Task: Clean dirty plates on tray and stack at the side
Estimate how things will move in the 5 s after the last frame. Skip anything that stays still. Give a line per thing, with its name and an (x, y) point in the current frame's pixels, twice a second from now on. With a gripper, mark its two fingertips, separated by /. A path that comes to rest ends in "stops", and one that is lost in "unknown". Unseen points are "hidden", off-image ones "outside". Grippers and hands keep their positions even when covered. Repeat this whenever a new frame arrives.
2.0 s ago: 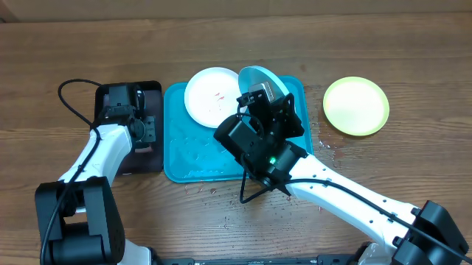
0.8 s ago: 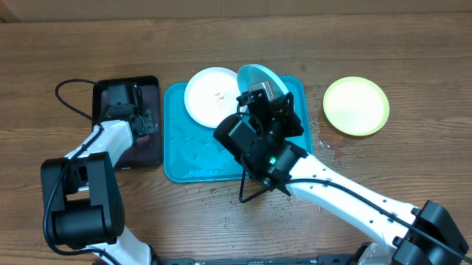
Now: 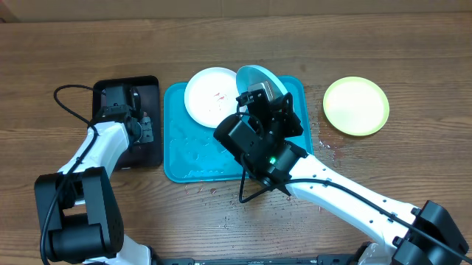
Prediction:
light blue plate: (263, 91) (263, 91) (263, 91) (263, 91) (253, 95) (323, 81) (372, 81) (358, 99) (355, 105) stops
robot's left gripper: (134, 135)/(139, 134) (135, 137)/(138, 137) (129, 127)/(138, 125) (135, 133)/(139, 132) (140, 137)/(140, 137) (143, 138)/(143, 138) stops
robot's right gripper: (291, 99)/(291, 99) (291, 99)/(291, 99) (291, 99)/(291, 99) (291, 99)/(291, 99) (291, 101)/(291, 101) (360, 96)/(360, 96) (395, 107)/(395, 107) (384, 111)/(389, 116) (333, 97)/(344, 102) (285, 93)/(300, 91) (251, 101)/(266, 95)

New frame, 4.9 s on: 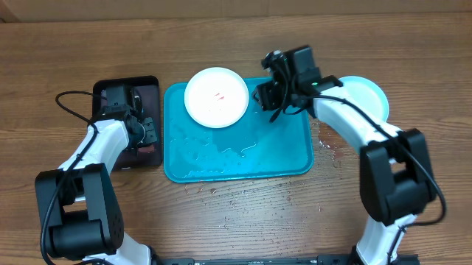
white plate: (216, 97) (216, 97) (216, 97) (216, 97) (229, 126) (232, 134) stops
green and pink sponge: (143, 138) (143, 138) (143, 138) (143, 138) (146, 122) (204, 116) (239, 130) (244, 135) stops
robot's left gripper: (144, 138)/(144, 138) (144, 138)/(144, 138) (144, 138)/(144, 138) (144, 138)/(144, 138) (143, 125)/(143, 125) (204, 115)/(204, 115) (241, 133)/(241, 133) (228, 134)/(228, 134) (236, 131)/(236, 130) (242, 140)/(242, 140) (228, 130)/(228, 130)
robot's right gripper: (253, 98)/(269, 91) (245, 103)/(258, 97) (240, 96)/(251, 91) (246, 101)/(249, 100) (259, 119)/(260, 119) (261, 122)/(262, 122) stops

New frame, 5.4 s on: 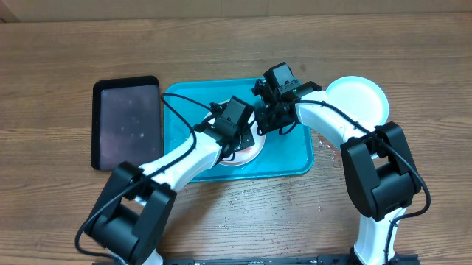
green and pink sponge: (243, 138) (219, 132) (187, 124) (138, 121) (137, 132) stops
robot's left gripper: (238, 137)/(238, 137) (217, 129)/(217, 129) (184, 122)/(184, 122) (134, 122)/(134, 122) (122, 132)/(145, 127) (129, 124)/(147, 120) (136, 124)/(139, 123) (130, 138)/(148, 134) (132, 136)/(135, 135) (125, 138)/(149, 132) (132, 138)/(151, 131)

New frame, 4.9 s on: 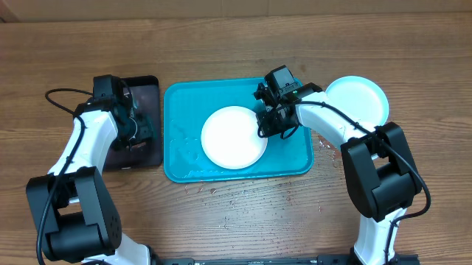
white plate: (234, 138) (234, 138) (235, 139) (237, 137) (244, 116) (224, 105) (231, 88) (234, 85) (236, 83) (235, 81) (234, 79)
robot's left gripper: (131, 140)/(152, 133) (128, 146)/(143, 141) (119, 145)/(135, 140) (136, 145)/(153, 138) stops
robot's right gripper: (264, 129)/(265, 129) (264, 129)/(265, 129) (264, 129)/(265, 129) (266, 130)/(266, 130) (277, 103)/(277, 103) (250, 95)/(250, 95) (259, 88)/(259, 88) (261, 86)/(261, 86) (261, 86)/(261, 86) (261, 86)/(261, 86) (260, 82)/(260, 82)

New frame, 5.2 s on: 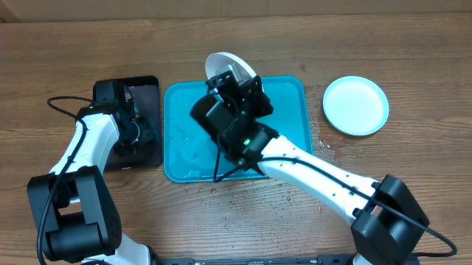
white plate: (234, 79) (287, 83) (344, 89) (360, 99) (355, 105) stops
robot's left gripper: (135, 145)/(156, 137) (135, 146)/(156, 137) (135, 146)/(156, 137) (135, 145)/(156, 136) (136, 130)/(166, 123) (138, 167)/(173, 159) (127, 159)/(166, 153) (123, 165)/(163, 160) stops
robot's right gripper: (262, 81)/(262, 81) (331, 81)/(331, 81) (394, 104)/(394, 104) (380, 111)/(389, 120) (307, 105)/(335, 113) (306, 121)/(339, 125) (323, 123)/(360, 124) (330, 124)/(369, 125) (324, 129)/(361, 131) (340, 116)/(381, 114) (348, 138)/(389, 132)

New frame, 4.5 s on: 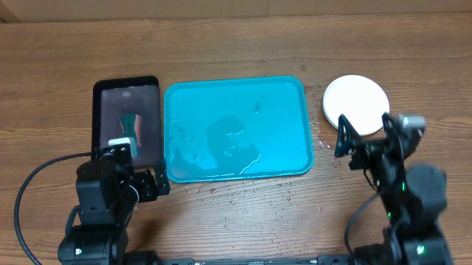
robot's left gripper: (124, 166)/(164, 161) (124, 166)/(164, 161) (124, 166)/(164, 161) (124, 166)/(164, 161) (124, 166)/(164, 161) (122, 163)/(163, 159) (128, 147)/(168, 148) (130, 148)/(171, 153) (134, 153)/(173, 157) stops
robot's right gripper: (341, 118)/(382, 116) (349, 138)/(390, 132) (342, 146)/(380, 144) (337, 150)/(374, 147) stops

